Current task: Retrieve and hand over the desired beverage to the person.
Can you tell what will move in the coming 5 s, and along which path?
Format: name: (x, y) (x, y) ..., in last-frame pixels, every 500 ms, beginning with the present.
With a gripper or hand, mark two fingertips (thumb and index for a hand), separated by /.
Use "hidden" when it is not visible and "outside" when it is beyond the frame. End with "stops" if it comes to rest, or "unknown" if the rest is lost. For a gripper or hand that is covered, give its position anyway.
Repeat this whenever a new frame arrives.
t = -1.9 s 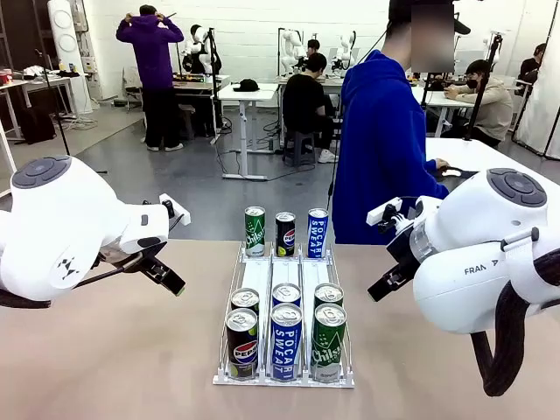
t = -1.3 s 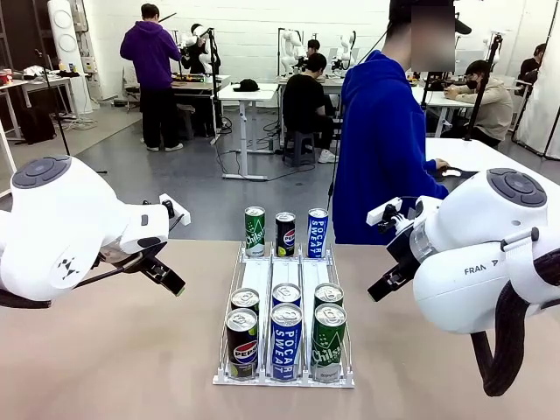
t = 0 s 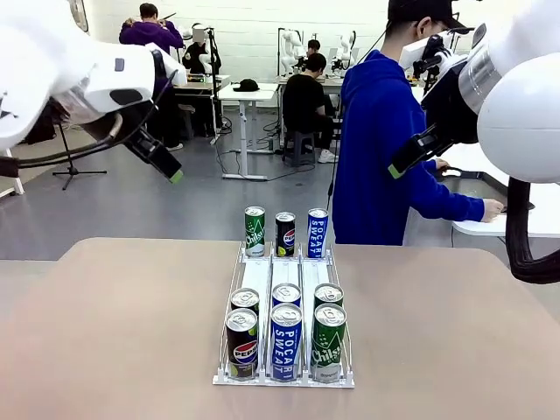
black tray: (479, 189) (473, 186) (443, 185) (428, 182) (387, 176) (335, 170) (301, 169) (297, 172) (283, 180) (285, 181) (290, 179)
hand on the left: (503, 206)/(499, 213) (493, 203)/(486, 210) (431, 192)/(428, 199) (393, 181)/(392, 189) (339, 171)/(339, 180) (278, 160)/(278, 169) (242, 152)/(242, 162) (235, 151)/(237, 163) (213, 163)/(215, 175) (214, 163)/(217, 175) (223, 163)/(224, 173)
hand on the right: (439, 167)/(449, 166) (436, 164)/(445, 163) (433, 164)/(443, 166) (439, 164)/(450, 169) (413, 161)/(423, 169) (382, 158)/(385, 170) (370, 159)/(365, 172) (372, 165)/(366, 178) (354, 165)/(351, 178) (354, 166)/(351, 180) (359, 166)/(355, 181)
robot's left gripper: (177, 178)/(144, 152) (176, 195)/(145, 172) (82, 140)/(67, 143) (43, 100)/(28, 112) stops
robot's right gripper: (434, 153)/(394, 172) (441, 153)/(402, 168) (551, 157)/(529, 145) outside stops

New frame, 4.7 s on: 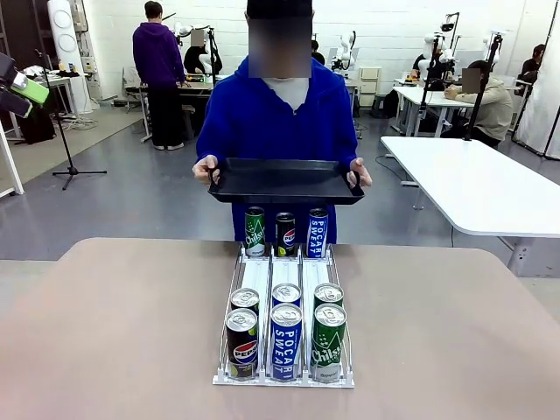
black Pepsi can: (285, 234) (285, 234) (285, 234) (285, 234) (285, 234) (290, 225) (285, 173) (286, 170) (288, 173) (287, 212) (286, 234)
hand on the left: (214, 164)/(217, 175) (228, 162)/(229, 172) (241, 156)/(236, 166) (260, 171)/(246, 176) (295, 216)/(275, 219) (298, 204)/(280, 212) (296, 150)/(276, 154) (297, 145)/(276, 150) (298, 150)/(277, 154) (298, 189)/(278, 194) (298, 211)/(276, 218)

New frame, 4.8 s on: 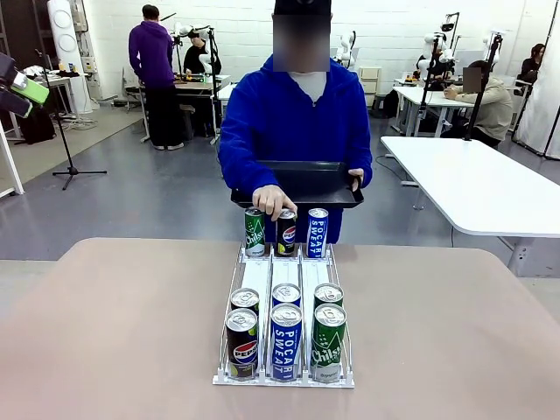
hand on the left: (297, 211)/(277, 216) (299, 212)/(275, 220) (261, 191)/(249, 202) (230, 174)/(228, 188) outside outside outside outside outside outside outside
robot's left gripper: (45, 101)/(30, 112) (45, 101)/(30, 112) (47, 102)/(31, 113) (150, 215)/(112, 196) (203, 297)/(145, 274) (208, 296)/(150, 275) (206, 298)/(148, 276) (228, 340)/(163, 336) (245, 344)/(182, 346) (252, 331)/(193, 334) (248, 336)/(188, 338)

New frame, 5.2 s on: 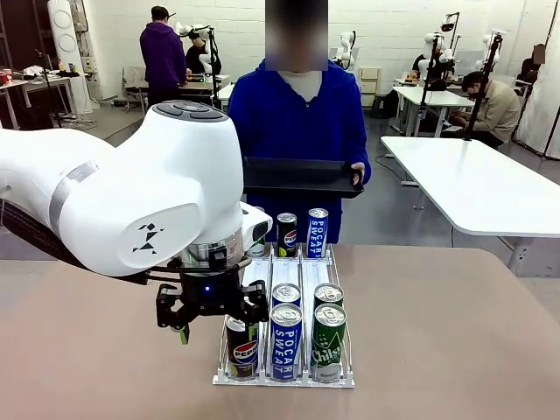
robot's left gripper: (248, 336)/(189, 338) (261, 325)/(207, 323) (256, 313)/(205, 311) (260, 314)/(209, 312) (261, 313)/(210, 311) (261, 313)/(210, 312) (262, 314)/(211, 313) (263, 314)/(211, 312) (260, 323)/(209, 320) (261, 334)/(218, 333) (256, 334)/(226, 333)

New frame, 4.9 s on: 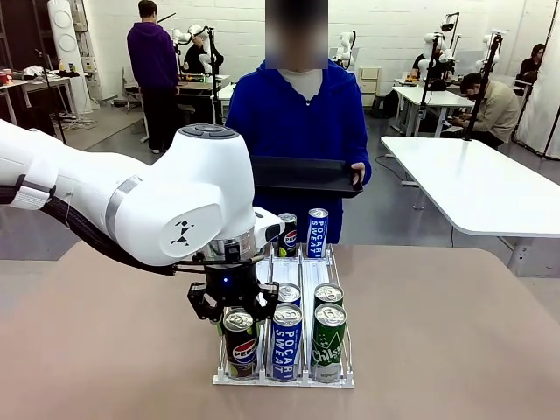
black tray: (296, 177) (296, 177) (295, 176) (298, 175) (298, 172) (289, 183) (279, 206) (276, 212) (277, 212) (279, 210) (281, 207)
black Pepsi can: (241, 344) (241, 344) (254, 286) (270, 207) (272, 177) (278, 177) (278, 178) (277, 178) (267, 179) (249, 180) (236, 182)
hand on the left: outside outside (227, 163)/(227, 174) (244, 154)/(241, 165) (239, 153)/(236, 165) (223, 159)/(218, 177) (205, 178)/(198, 202) (200, 185)/(193, 210) (201, 184)/(194, 210) (204, 181)/(197, 206) (206, 178)/(199, 202)
hand on the right: (352, 166)/(355, 181) (352, 166)/(355, 181) (355, 166)/(359, 181) (360, 162)/(362, 179) (365, 156)/(366, 176) (364, 167)/(364, 189) (361, 180)/(363, 209) (359, 184)/(361, 215) (360, 185)/(362, 215) (363, 185)/(365, 213) (365, 183)/(368, 210)
robot's left gripper: (258, 334)/(225, 333) (255, 333)/(227, 332) (268, 291)/(233, 289) (288, 200)/(252, 197) (293, 163)/(260, 162) (296, 165)/(263, 164) (295, 164)/(262, 164) (295, 165)/(262, 164) (285, 163)/(254, 162) (252, 160)/(226, 161) (250, 169)/(224, 170)

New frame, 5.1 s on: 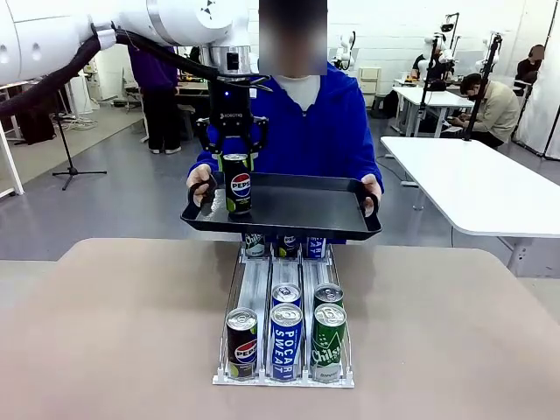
black tray: (282, 206) (283, 206) (284, 203) (287, 192) (287, 180) (287, 179) (294, 180) (300, 181) (296, 184) stops
black Pepsi can: (237, 184) (240, 187) (242, 186) (247, 175) (251, 163) (254, 164) (262, 165) (270, 166) (265, 171) stops
hand on the left: (207, 178)/(200, 200) (206, 178)/(201, 199) (207, 177)/(205, 197) (213, 166)/(210, 185) (220, 157)/(217, 172) (225, 162)/(221, 175) (234, 165)/(230, 176) (243, 167)/(239, 177) (239, 170)/(235, 180) (242, 175)/(234, 185) (251, 181)/(235, 192)
hand on the right: (365, 181)/(368, 209) (361, 181)/(368, 207) (361, 180)/(368, 206) (360, 172)/(367, 196) (352, 167)/(359, 184) (346, 169)/(353, 180) (350, 171)/(357, 183) (353, 173)/(361, 186) (350, 175)/(356, 188) stops
robot's left gripper: (250, 170)/(225, 171) (257, 170)/(224, 169) (262, 168)/(218, 166) (266, 144)/(220, 139) (226, 145)/(176, 136) (207, 165)/(157, 155) (208, 163)/(158, 154) (208, 163)/(158, 154) (208, 164)/(158, 154) (162, 153)/(134, 154) (110, 151)/(90, 156)

